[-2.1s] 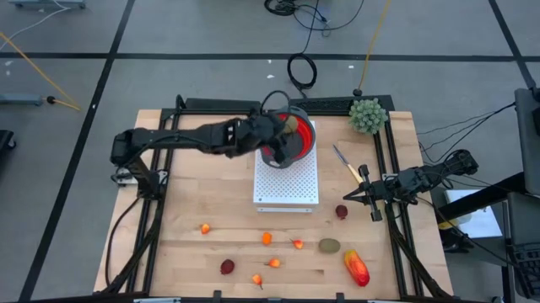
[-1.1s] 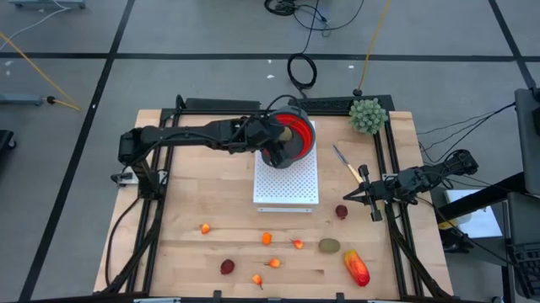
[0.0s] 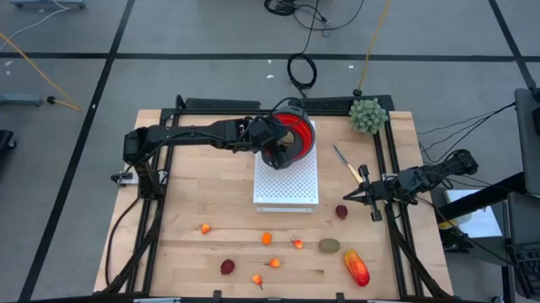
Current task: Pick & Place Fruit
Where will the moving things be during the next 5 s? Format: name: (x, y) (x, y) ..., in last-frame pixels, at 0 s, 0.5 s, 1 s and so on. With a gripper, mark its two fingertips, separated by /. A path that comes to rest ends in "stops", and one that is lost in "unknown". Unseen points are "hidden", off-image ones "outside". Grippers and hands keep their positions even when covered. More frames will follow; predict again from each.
robot's left gripper: (280, 136)/(286, 145) (279, 130)/(287, 144) (271, 129)/(279, 143) (258, 172)/(263, 180) (254, 212)/(255, 214) (238, 233)/(239, 233) (228, 249)/(229, 249) (217, 255)/(222, 259) (215, 256)/(229, 266) (219, 258)/(235, 269) (219, 259)/(233, 270)

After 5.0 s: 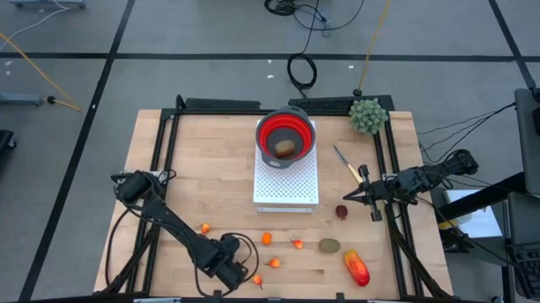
dark red fruit: hidden hidden hidden hidden (241, 246) (254, 259) (258, 283) (253, 298) (257, 294) (267, 281) (278, 249)
robot's left gripper: (219, 259)/(233, 270) (219, 261)/(233, 272) (222, 260)/(230, 267) (222, 247)/(230, 253) (244, 234)/(248, 245) (267, 245)/(266, 259) (272, 283)/(264, 298) outside (272, 300)/outside (281, 276)/(274, 294) (288, 243)/(286, 259)

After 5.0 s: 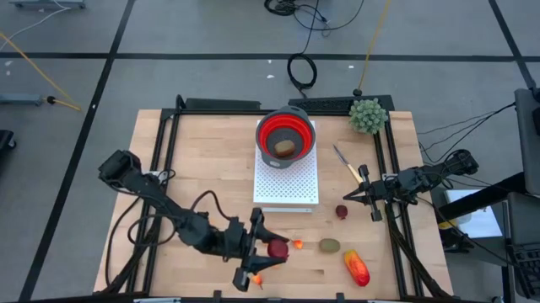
dark red fruit: (278, 249) (279, 231) (268, 200) (274, 175) (278, 157) (282, 140) (278, 128) (275, 126) (274, 126) (275, 128) hidden
robot's left gripper: (288, 243)/(286, 259) (287, 220)/(291, 236) (272, 188)/(281, 201) (276, 163)/(284, 173) (285, 143)/(293, 153) (286, 129)/(293, 140) (282, 119)/(289, 127) (279, 111)/(287, 118) (276, 121)/(284, 127) (279, 120)/(287, 125) (281, 121)/(289, 126)

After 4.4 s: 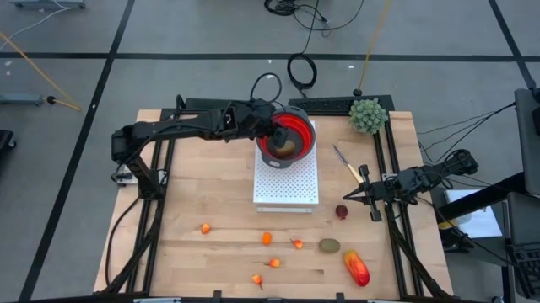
robot's left gripper: (278, 121)/(286, 127) (281, 121)/(289, 126) (282, 124)/(290, 129) (282, 124)/(290, 130) (282, 124)/(290, 130) (282, 124)/(290, 131) (281, 123)/(291, 131) (284, 123)/(294, 132) (288, 131)/(297, 141) (287, 133)/(296, 144) (271, 149)/(280, 162)

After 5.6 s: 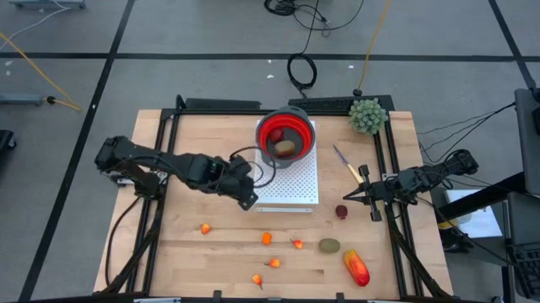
small orange-red cherry: (205, 228) (205, 228) (205, 228) hidden hidden hidden hidden (186, 239) (185, 239) hidden (187, 242)
robot's left gripper: (240, 176)/(251, 187) (218, 191)/(230, 201) (209, 202)/(222, 213) (203, 205)/(217, 215) (193, 211)/(206, 218) (193, 216)/(206, 223) (194, 220)/(207, 227) (192, 222)/(205, 228) (183, 232)/(197, 237) (178, 232)/(189, 241) (179, 231)/(188, 242)

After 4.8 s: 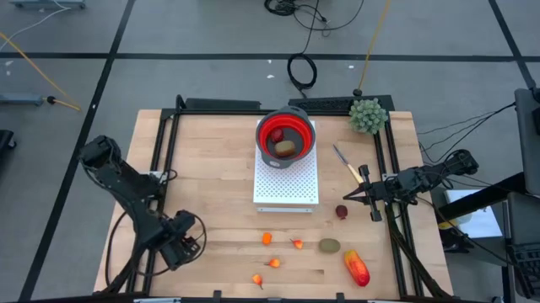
small orange-red cherry: hidden (187, 242) (187, 242) hidden hidden hidden (201, 241) (203, 243) (203, 243) (203, 243) hidden
robot's left gripper: (179, 231)/(189, 242) (180, 235)/(189, 247) (179, 235)/(186, 248) (181, 233)/(188, 247) (184, 238)/(188, 246) (189, 239)/(191, 242) (193, 236)/(196, 241) (197, 232)/(203, 245) (200, 229)/(205, 242) (200, 234)/(202, 240) (209, 232)/(211, 238)

